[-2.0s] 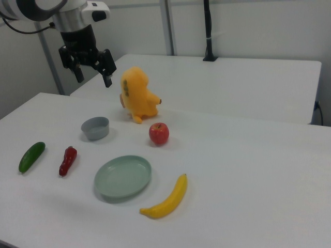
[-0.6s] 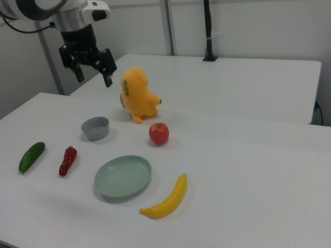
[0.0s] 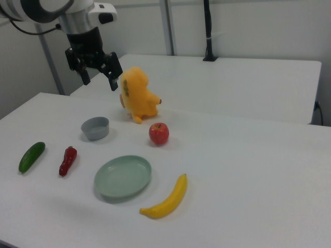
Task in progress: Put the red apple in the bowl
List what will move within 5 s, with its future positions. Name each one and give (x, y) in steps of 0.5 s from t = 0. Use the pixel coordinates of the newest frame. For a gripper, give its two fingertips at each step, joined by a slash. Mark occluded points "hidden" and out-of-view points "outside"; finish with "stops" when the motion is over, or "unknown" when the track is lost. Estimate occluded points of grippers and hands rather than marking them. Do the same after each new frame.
red apple: (159, 134) (159, 134) (159, 134) (159, 134) (159, 134) (159, 134) (159, 134) (159, 134) (160, 134) (158, 129) (153, 115)
gripper: (115, 89)/(90, 84) (135, 93)/(111, 88) (146, 99)/(124, 93) (159, 108)/(138, 102) (170, 116)/(150, 111) (172, 121)/(153, 117) (173, 125)/(154, 122) (173, 130)/(154, 126) (171, 132)/(153, 129) (168, 134)/(152, 132) (168, 120)/(152, 117)

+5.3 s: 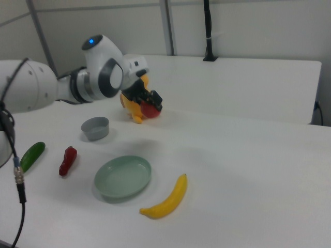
red apple: (151, 108) (125, 103) (105, 102) (95, 108) (92, 115) (93, 121) (93, 125) stops
gripper: (160, 108)/(144, 105) (137, 99)/(122, 95) (112, 103)/(96, 101) (101, 110)/(85, 109) (103, 113)/(87, 111) (98, 118)/(82, 116) (103, 123)/(88, 122) (105, 120)/(87, 118) (108, 108)/(91, 105) (103, 94)/(89, 89) (76, 94)/(65, 86)

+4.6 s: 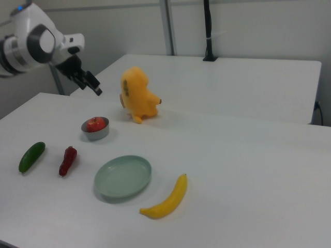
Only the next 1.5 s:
gripper: (100, 93)/(85, 88) (74, 95)/(64, 87) (85, 104)/(69, 94) (103, 97)/(80, 91)

